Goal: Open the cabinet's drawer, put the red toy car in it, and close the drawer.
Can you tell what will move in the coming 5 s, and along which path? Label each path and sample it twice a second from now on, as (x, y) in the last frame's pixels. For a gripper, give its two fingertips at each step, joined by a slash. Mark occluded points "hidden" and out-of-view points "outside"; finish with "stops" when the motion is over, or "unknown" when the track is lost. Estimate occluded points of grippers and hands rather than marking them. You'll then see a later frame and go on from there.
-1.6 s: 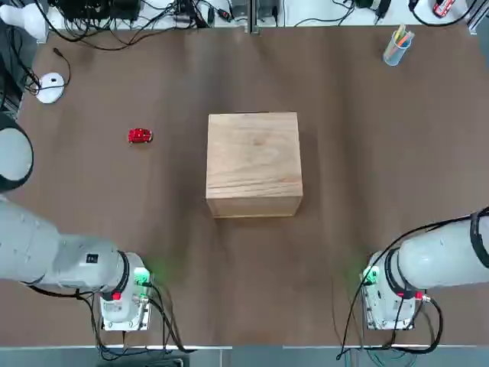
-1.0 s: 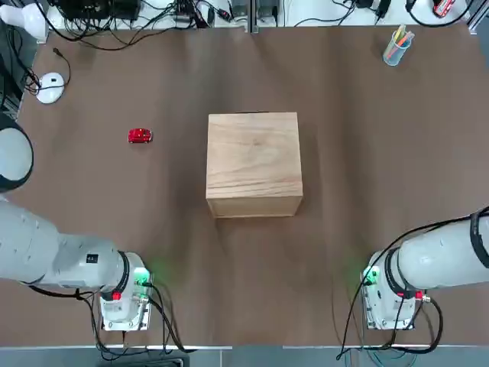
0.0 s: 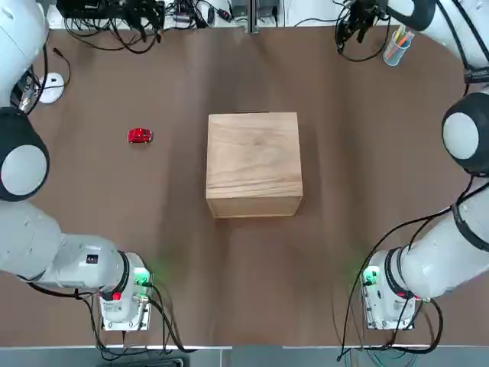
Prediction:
left gripper: (159, 41)/(144, 41) (188, 66)/(180, 67) (214, 90)/(211, 91) (225, 108)/(222, 109) (228, 116)/(226, 116) stops
right gripper: (339, 52)/(359, 42) (321, 64)/(338, 56) (303, 76)/(317, 71) (284, 92)/(294, 89) (269, 95)/(277, 91) (262, 104)/(270, 101) (258, 105)/(267, 106) (257, 106)/(265, 109) (258, 108)/(265, 113) (260, 110)/(265, 115) (261, 110)/(266, 116)

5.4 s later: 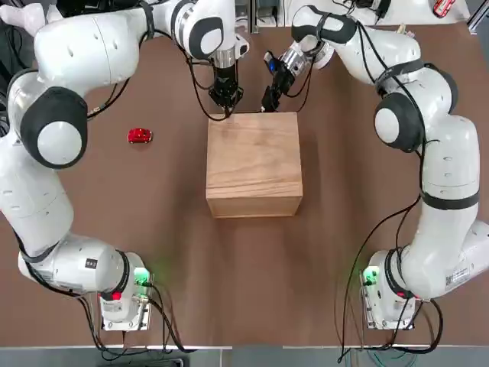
wooden drawer with black handle: (254, 152) (254, 151) (254, 145) (254, 138) (254, 130) (254, 123) (254, 116) stops
right gripper: (262, 110)/(266, 115) (262, 109)/(266, 114) (262, 102)/(266, 107) (262, 96)/(266, 100) (262, 88)/(266, 93) (263, 81)/(266, 85) (263, 75)/(266, 79) (263, 73)/(266, 78) (260, 73)/(267, 77) (257, 70)/(270, 76) (264, 56)/(277, 67)

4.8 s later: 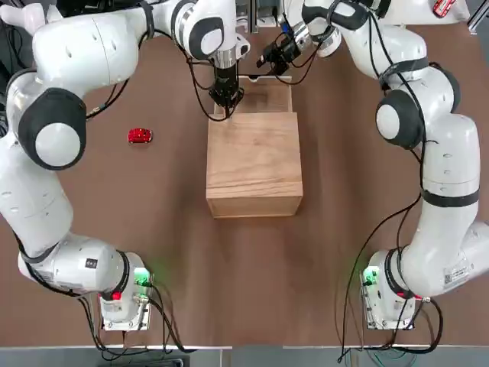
left gripper: (228, 117)/(226, 117) (221, 108)/(215, 108) (206, 92)/(190, 93) (180, 77)/(156, 76) (158, 73)/(135, 75) (142, 71)/(124, 83) (131, 80)/(118, 100) (130, 102)/(122, 125) (135, 118)/(128, 139) (138, 125)/(131, 145) (140, 127)/(134, 146)
right gripper: (258, 65)/(273, 74) (273, 42)/(284, 55) (292, 26)/(302, 39) (314, 24)/(326, 30) (336, 20)/(347, 25) (355, 12)/(366, 21) (367, 8)/(377, 18) outside outside outside outside

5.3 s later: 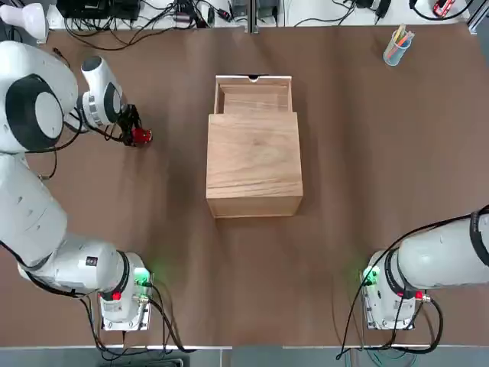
red toy car: (140, 136) (141, 135) (148, 110) (164, 85) (185, 71) (207, 66) (227, 81) (238, 88) (243, 98) (247, 106) (248, 108)
left gripper: (141, 128)/(135, 146) (141, 128)/(137, 142) (148, 103)/(143, 117) (164, 78)/(157, 92) (184, 64)/(177, 78) (204, 60)/(198, 73) (225, 74)/(220, 87) (235, 82)/(232, 94) (241, 91)/(238, 104) (245, 99)/(243, 110) (247, 101)/(244, 112)

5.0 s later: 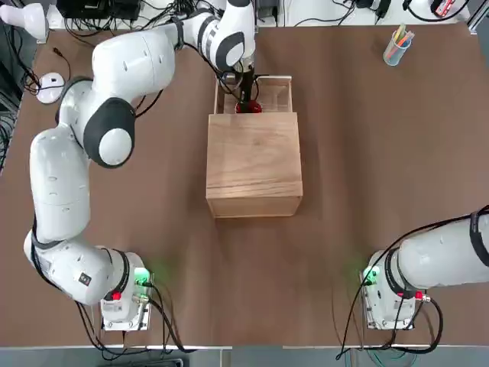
left gripper: (247, 101)/(244, 112) (247, 98)/(244, 114) (244, 89)/(243, 105) (225, 69)/(223, 84) (194, 50)/(190, 64) (161, 32)/(155, 45) (134, 17)/(126, 29) outside outside outside outside
right gripper: outside outside (401, 10)/(428, 12) (382, 20)/(408, 21) (356, 31)/(380, 31) (328, 40)/(350, 42) (303, 48)/(322, 50) (287, 49)/(303, 53) (281, 61)/(287, 63) (274, 69)/(277, 70) (270, 72)/(273, 72)

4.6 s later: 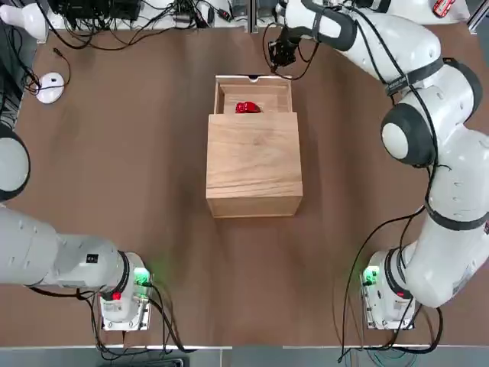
wooden drawer with black handle: (254, 114) (254, 114) (254, 114) (254, 116) (254, 121) (254, 130) (254, 141) (254, 148) (254, 149) stops
right gripper: (272, 70)/(275, 71) (270, 72)/(273, 73) (268, 74)/(271, 74) (267, 76)/(270, 77) (267, 80)/(270, 81) (267, 89)/(270, 89) (267, 99)/(270, 99) (268, 104)/(271, 104) (268, 102)/(271, 103) (268, 101)/(271, 102) (280, 79)/(287, 83)

